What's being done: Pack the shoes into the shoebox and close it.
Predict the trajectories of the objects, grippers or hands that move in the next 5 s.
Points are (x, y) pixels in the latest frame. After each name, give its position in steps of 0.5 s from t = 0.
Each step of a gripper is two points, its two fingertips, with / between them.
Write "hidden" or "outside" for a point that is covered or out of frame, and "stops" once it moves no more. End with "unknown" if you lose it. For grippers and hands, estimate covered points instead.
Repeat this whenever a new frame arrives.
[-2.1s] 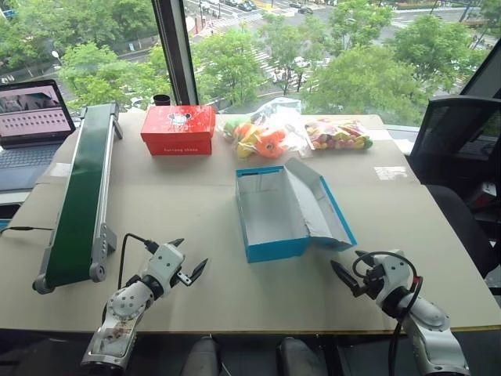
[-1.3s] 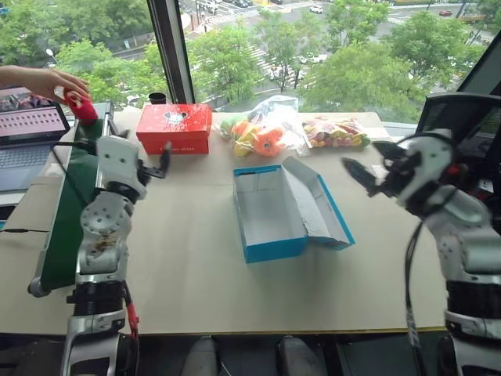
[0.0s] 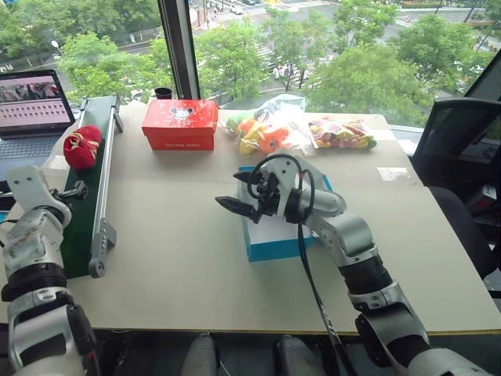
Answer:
red shoe with cream laces: (82, 147) (82, 162) (136, 124) (240, 103) (260, 114) (275, 107) (279, 116) (278, 153) (287, 203) (290, 213) (293, 213)
blue shoebox with hinged lid: (288, 208) (288, 208) (288, 208) (288, 208) (288, 208) (288, 208) (288, 208) (289, 209) (295, 212) stops
left gripper: (33, 175)/(81, 182) (56, 165)/(98, 176) (122, 137)/(148, 144) (223, 122)/(245, 127) (243, 133)/(264, 137) (256, 128)/(278, 132) (249, 142)/(271, 150) (199, 178)/(224, 199) (209, 185)/(232, 209) (172, 189)/(201, 208) (109, 192)/(148, 204)
right gripper: (214, 198)/(233, 175) (218, 195)/(237, 173) (235, 158)/(252, 152) (291, 77)/(294, 105) (289, 82)/(294, 107) (288, 97)/(291, 109) (287, 105)/(290, 114) (280, 146)/(284, 148) (280, 196)/(283, 188) (268, 211)/(272, 193) (248, 216)/(257, 195)

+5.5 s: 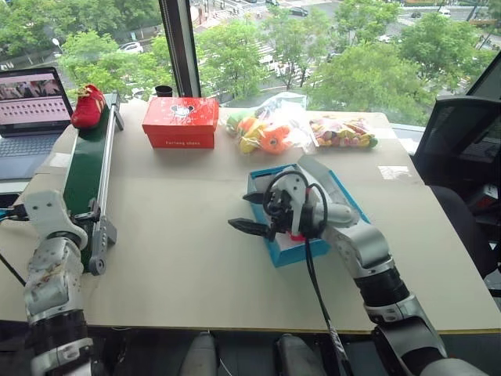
red shoe with cream laces: (88, 107) (82, 128) (75, 150) (73, 174) (92, 175) (170, 116) (239, 117) (265, 130) (267, 128) (273, 139) (276, 181)
left gripper: (45, 196)/(95, 200) (32, 172)/(76, 178) (31, 153)/(70, 160) (49, 170)/(73, 179) (82, 166)/(98, 171) (158, 110)/(169, 114) (225, 113)/(235, 115) (251, 126)/(260, 130) (243, 130)/(255, 136) (187, 175)/(211, 189) (193, 183)/(216, 199)
right gripper: (228, 221)/(243, 197) (226, 215)/(242, 190) (226, 212)/(242, 187) (228, 212)/(245, 188) (232, 206)/(250, 184) (239, 168)/(261, 158) (263, 125)/(269, 135) (260, 128)/(266, 137) (273, 129)/(278, 137) (280, 139)/(284, 142) (284, 178)/(288, 176)

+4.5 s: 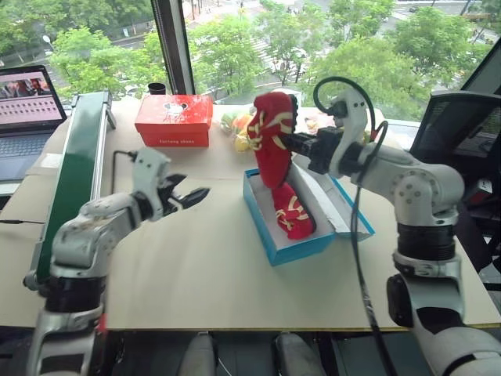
red shoe with cream laces: (273, 139) (276, 181) (279, 193) (278, 206) (277, 220) (276, 220) (278, 217) (279, 213) (281, 215) stops
left gripper: (187, 175)/(211, 189) (193, 183)/(216, 199) (197, 186)/(220, 202) (198, 188)/(221, 203) (198, 190)/(222, 205) (202, 192)/(225, 208) (206, 194)/(227, 213) (209, 196)/(228, 219) (211, 194)/(228, 219) (218, 191)/(233, 218) (227, 188)/(239, 217)
right gripper: (280, 139)/(284, 142) (284, 178)/(288, 176) (286, 190)/(289, 186) (283, 201)/(286, 196) (280, 213)/(283, 207) (277, 208)/(281, 200) (278, 196)/(282, 191) (278, 184)/(282, 182) (294, 189)/(299, 187) (315, 193)/(321, 191) (336, 214)/(342, 212)

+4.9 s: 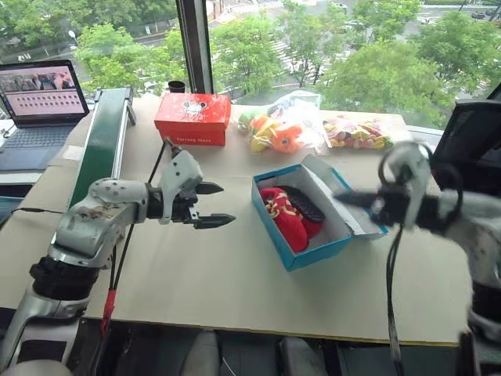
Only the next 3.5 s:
red shoe with cream laces: (301, 211) (291, 210) (292, 210) (291, 210) hidden hidden hidden hidden
red shoe with cream laces: (284, 219) (274, 217) (275, 218) (275, 217) hidden hidden hidden hidden
blue shoebox with hinged lid: (301, 213) (301, 213) (302, 211) (305, 205) (286, 212) (288, 214) (287, 216) (291, 216)
left gripper: (224, 189)/(236, 218) (236, 186)/(245, 215) (232, 185)/(240, 215) (222, 179)/(231, 209) (197, 152)/(210, 182) (213, 182)/(226, 211) (217, 201)/(232, 227) (223, 211)/(244, 234)
right gripper: (333, 197)/(338, 195) (348, 259)/(355, 257) (355, 229)/(362, 228) (345, 207)/(351, 204) (286, 202)/(293, 200) (259, 186)/(264, 183) (265, 199)/(274, 193) (340, 217)/(362, 201)

